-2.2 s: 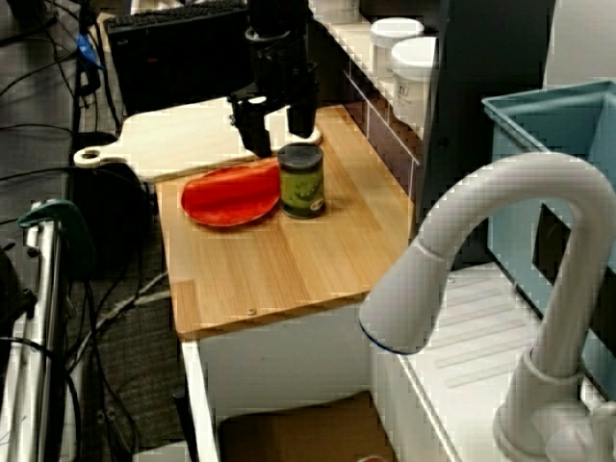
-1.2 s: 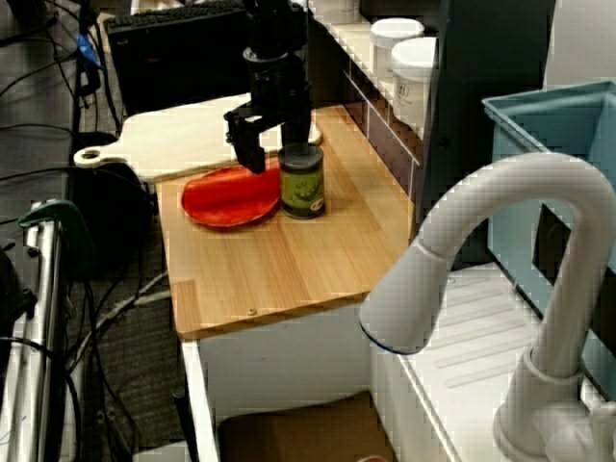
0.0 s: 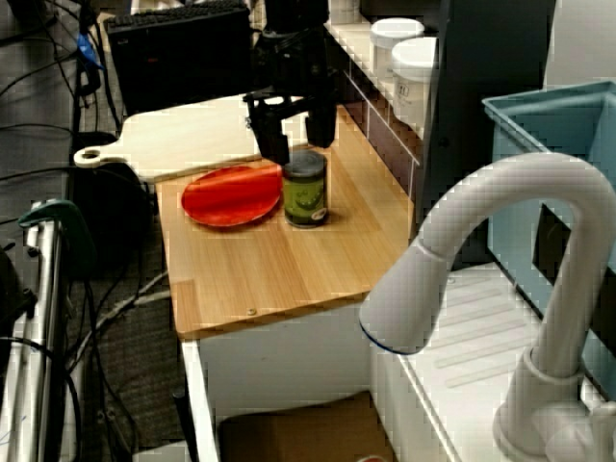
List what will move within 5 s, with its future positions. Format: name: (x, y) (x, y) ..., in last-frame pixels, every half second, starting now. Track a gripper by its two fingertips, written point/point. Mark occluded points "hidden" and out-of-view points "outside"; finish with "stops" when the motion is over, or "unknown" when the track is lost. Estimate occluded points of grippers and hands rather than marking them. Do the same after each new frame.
green can: (305, 189) (305, 189) (305, 189) (305, 189) (311, 189) (309, 200) (309, 216) (319, 242) (340, 304) (356, 379) (364, 425)
black robot gripper: (279, 163)/(322, 146) (279, 162)/(322, 146) (276, 160)/(319, 145) (273, 157)/(316, 145) (274, 167)/(317, 154) (267, 184)/(311, 172) (260, 204)/(306, 192) (257, 235)/(304, 224) (242, 286)/(293, 277) (242, 278)/(292, 269) (244, 218)/(288, 205)

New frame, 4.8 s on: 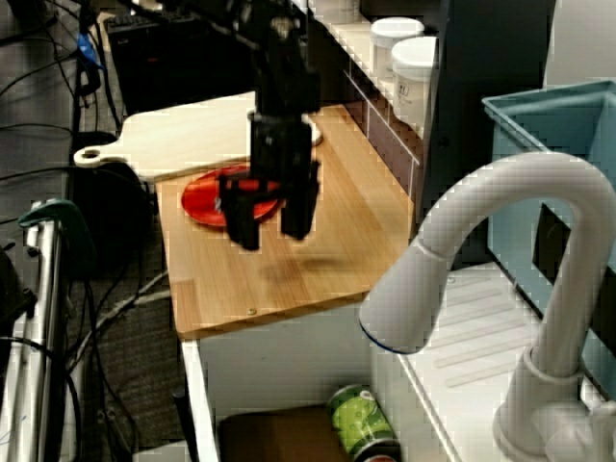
red toy sausage: (239, 186) (239, 186) (239, 186) (239, 186) (239, 186) (239, 186) (238, 185) (237, 180) (237, 158) (221, 128) (217, 113)
black robot gripper: (248, 248)/(295, 238) (233, 185)/(271, 170) (202, 176)/(227, 151) (192, 174)/(202, 144) (206, 179)/(209, 149) (223, 193)/(224, 163) (215, 203)/(217, 173) (203, 201)/(205, 175) (201, 182)/(202, 167) (188, 154)/(189, 139) (189, 138)/(190, 123)

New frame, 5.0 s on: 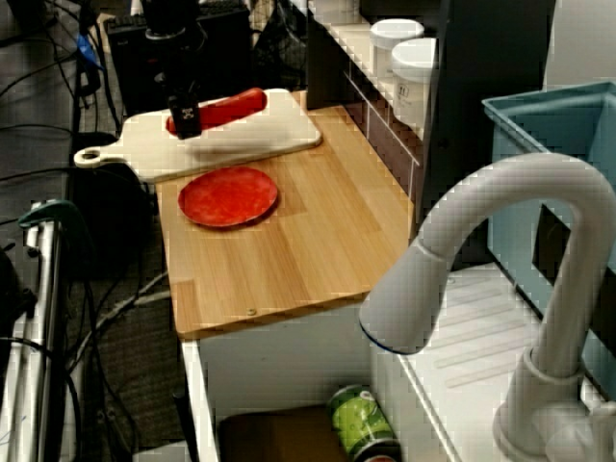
red toy sausage: (217, 113) (226, 112) (229, 117) stops
black robot gripper: (189, 138)/(190, 123) (200, 136)/(200, 121) (201, 141)/(200, 121) (200, 146)/(199, 120) (193, 146)/(193, 120) (175, 146)/(175, 120) (143, 147)/(144, 121) (119, 157)/(123, 130) (116, 160)/(120, 133) (135, 150)/(138, 123) (169, 131)/(170, 106)

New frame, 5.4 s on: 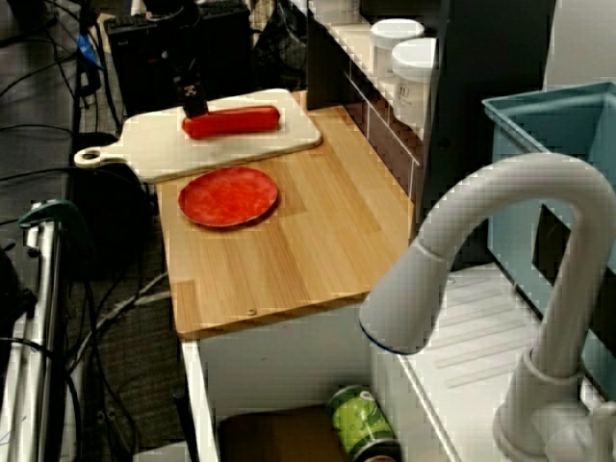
red toy sausage: (231, 121) (231, 121) (231, 121) (231, 121) (231, 121) (231, 121) (232, 118) (233, 115) (239, 120) (231, 144) (227, 165)
black robot gripper: (196, 116)/(196, 92) (228, 117)/(226, 93) (247, 118)/(245, 94) (248, 121)/(246, 97) (244, 128)/(242, 104) (238, 128)/(239, 111) (237, 125)/(239, 110) (235, 123)/(239, 109) (239, 130)/(245, 115) (229, 152)/(237, 138) (226, 174)/(235, 160)

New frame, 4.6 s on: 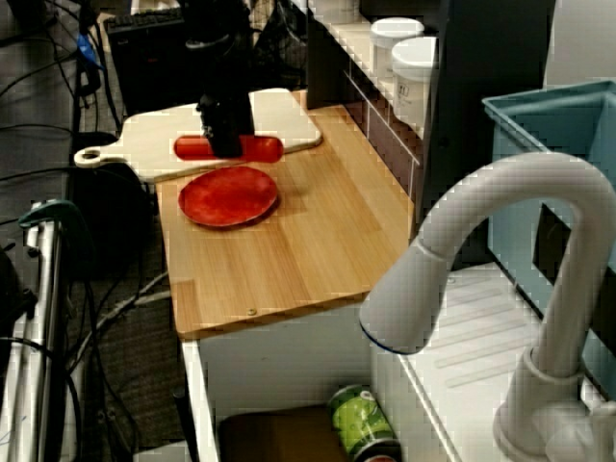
red toy sausage: (229, 148) (227, 166) (229, 171) (220, 183) stops
black robot gripper: (227, 157)/(236, 142) (227, 175)/(235, 161) (228, 181)/(237, 166) (220, 194)/(231, 178) (214, 202)/(232, 175) (219, 196)/(237, 170) (214, 198)/(233, 172) (217, 196)/(231, 178) (224, 172)/(233, 161) (230, 147)/(239, 139) (229, 146)/(240, 132)

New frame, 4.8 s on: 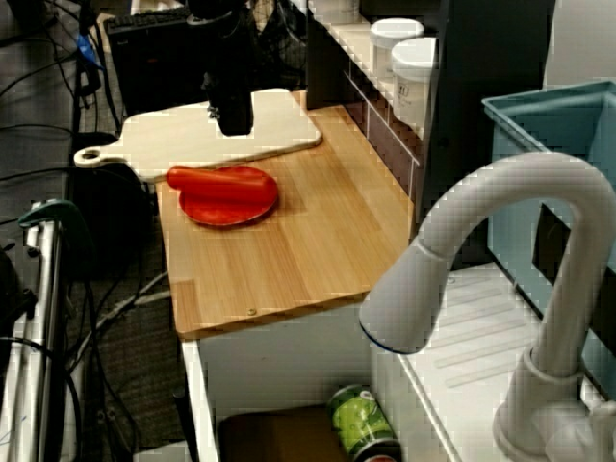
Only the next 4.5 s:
red toy sausage: (222, 184) (222, 184) (222, 184) (222, 184) (221, 181) (223, 148) (241, 114) (264, 114) (286, 152) (307, 194)
black robot gripper: (233, 136)/(242, 127) (222, 161)/(238, 138) (224, 183)/(239, 157) (228, 205)/(242, 175) (229, 207)/(239, 182) (232, 173)/(239, 152) (252, 139)/(257, 119) (275, 140)/(279, 119) (295, 179)/(301, 156) (316, 222)/(323, 199)

